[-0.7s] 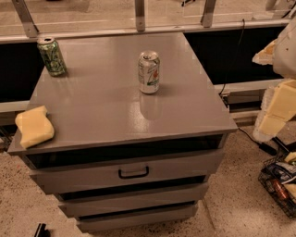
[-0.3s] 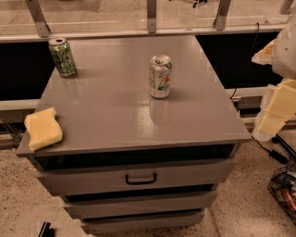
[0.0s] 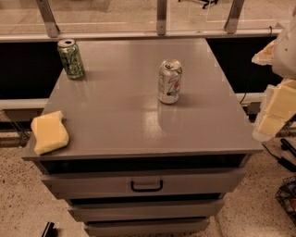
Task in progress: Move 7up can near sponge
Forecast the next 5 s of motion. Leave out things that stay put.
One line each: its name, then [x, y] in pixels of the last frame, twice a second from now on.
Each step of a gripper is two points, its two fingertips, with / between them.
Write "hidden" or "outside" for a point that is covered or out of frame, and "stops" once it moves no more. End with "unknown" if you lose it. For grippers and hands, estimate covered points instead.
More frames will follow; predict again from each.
silver 7up can: [170, 81] [177, 86] stops
robot gripper: [259, 136]/[253, 59] [259, 136]/[254, 59] [254, 127]/[247, 53] [240, 113]/[233, 43] [213, 95]/[209, 31] [213, 95]/[208, 31] [204, 93]/[201, 33] [192, 93]/[191, 37] [183, 97]/[183, 45] [176, 100]/[178, 56] [171, 96]/[173, 64]

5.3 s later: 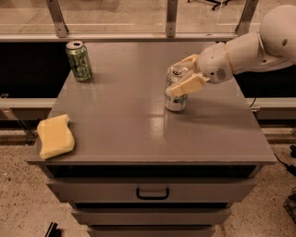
silver 7up can: [176, 88] [171, 79] [158, 69] [135, 69] [119, 72] [109, 76] [104, 80] [96, 89] [90, 97] [85, 104] [81, 109]
robot gripper: [169, 92]/[170, 68] [164, 82]/[165, 58] [151, 72]/[151, 45] [128, 74]/[126, 45] [113, 78]/[108, 48] [103, 82]/[96, 52] [99, 85]/[90, 57] [91, 94]/[81, 67] [84, 102]/[74, 76] [79, 109]/[69, 83] [75, 114]/[65, 87]

